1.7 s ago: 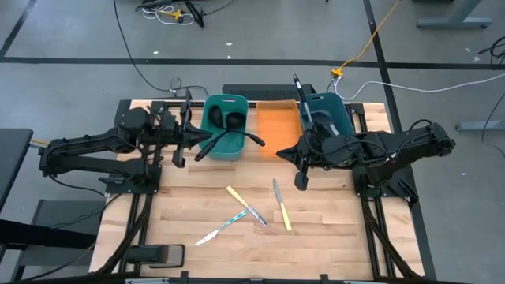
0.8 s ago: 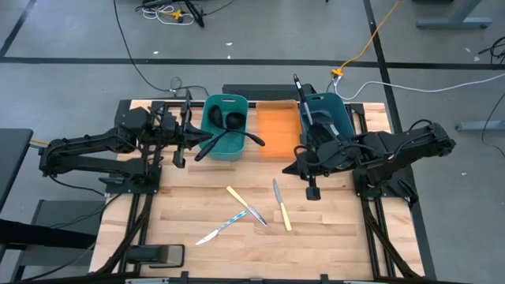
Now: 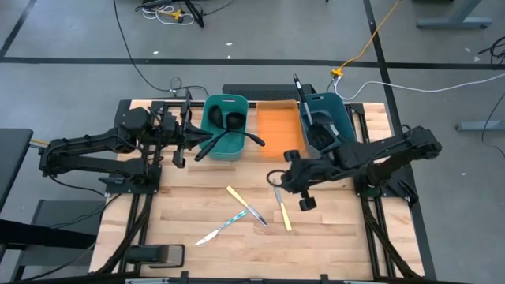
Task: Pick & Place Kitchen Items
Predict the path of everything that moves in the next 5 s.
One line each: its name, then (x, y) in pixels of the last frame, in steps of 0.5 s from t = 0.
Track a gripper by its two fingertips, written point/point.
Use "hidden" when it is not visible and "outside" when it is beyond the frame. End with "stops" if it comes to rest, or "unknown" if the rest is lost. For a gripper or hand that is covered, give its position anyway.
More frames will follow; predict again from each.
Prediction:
robot's right gripper: (282, 187)/(282, 186) (285, 202)/(282, 198) (289, 205)/(280, 198) (293, 207)/(282, 201) (297, 209)/(286, 205) (295, 209)/(283, 203) (293, 208)/(282, 202) (290, 208)/(279, 201) (287, 210)/(275, 205) (294, 215)/(283, 211) (295, 218)/(284, 215)

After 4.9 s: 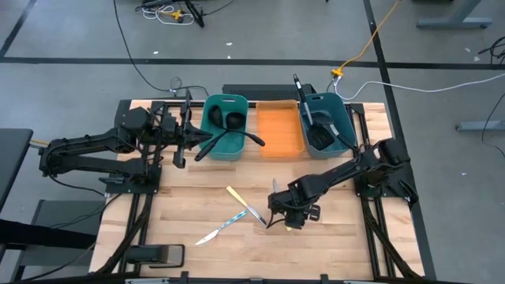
robot's right gripper: (295, 218)/(284, 214) (293, 218)/(282, 215) (292, 219)/(281, 215) (292, 217)/(281, 214) (291, 217)/(283, 215) (290, 217)/(284, 215) (289, 217)/(284, 216) (289, 218)/(285, 217) (289, 219)/(286, 218) (289, 219)/(286, 218) (285, 220)/(282, 219)

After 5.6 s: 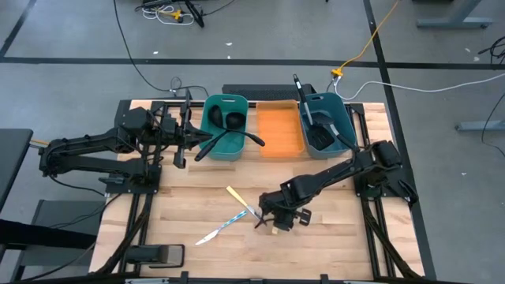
yellow-handled knife: (280, 205) (279, 194) (280, 176) (282, 156) (291, 137) (304, 125) (310, 121) (311, 112) (314, 96) (318, 85) (311, 85)
robot's left gripper: (213, 136)/(213, 137) (212, 135)/(212, 137) (204, 131)/(204, 132) (201, 129)/(200, 130) stops
robot's right gripper: (281, 219)/(278, 217) (274, 205)/(272, 203) (273, 185)/(271, 182) (274, 162)/(273, 158) (283, 137)/(283, 133) (300, 121)/(301, 117) (308, 121)/(308, 116) (308, 112)/(308, 108) (311, 93)/(312, 90) (316, 82)/(317, 79) (312, 79)/(313, 77)

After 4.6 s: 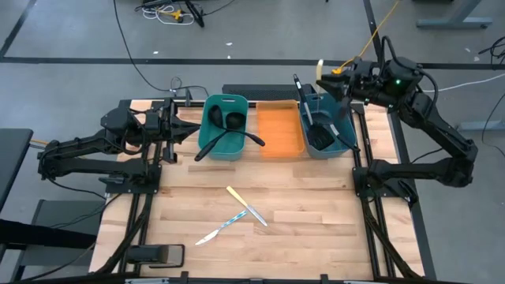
yellow-handled knife: (319, 84) (309, 85) (299, 89) (295, 96) (292, 103) (289, 110) (286, 116) (285, 121) (283, 125) stops
robot's right gripper: (317, 81)/(318, 78) (308, 81)/(310, 78) (296, 85)/(297, 83) (293, 93)/(294, 91) (287, 98)/(289, 97) (282, 104)/(284, 102) (279, 109)/(281, 108) (277, 113)/(279, 112) (275, 119)/(277, 118) (275, 123)/(277, 121) (274, 123)/(276, 121)

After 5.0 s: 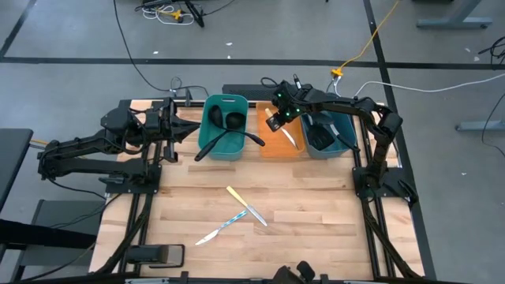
robot's right gripper: (274, 123)/(276, 121) (274, 123)/(276, 121) (274, 123)/(276, 121) (273, 123)/(276, 121) (272, 124)/(277, 120) (272, 123)/(277, 120) (273, 124)/(274, 122) (273, 123)/(273, 123) (275, 112)/(275, 112) (277, 106)/(277, 106) (275, 110)/(275, 110)

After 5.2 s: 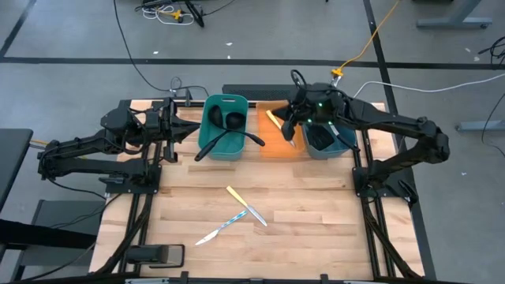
robot's left gripper: (201, 124)/(201, 125) (201, 124)/(201, 125) (201, 124)/(201, 125) (201, 124)/(201, 125) (202, 126)/(202, 127) (210, 138)/(210, 139) (219, 142)/(219, 143) (221, 141)/(221, 142) (229, 145)/(229, 146) (236, 154)/(235, 157) (238, 157)/(235, 165)
robot's right gripper: (272, 112)/(272, 112) (282, 118)/(282, 118) (295, 124)/(295, 124) (303, 137)/(303, 137) stops

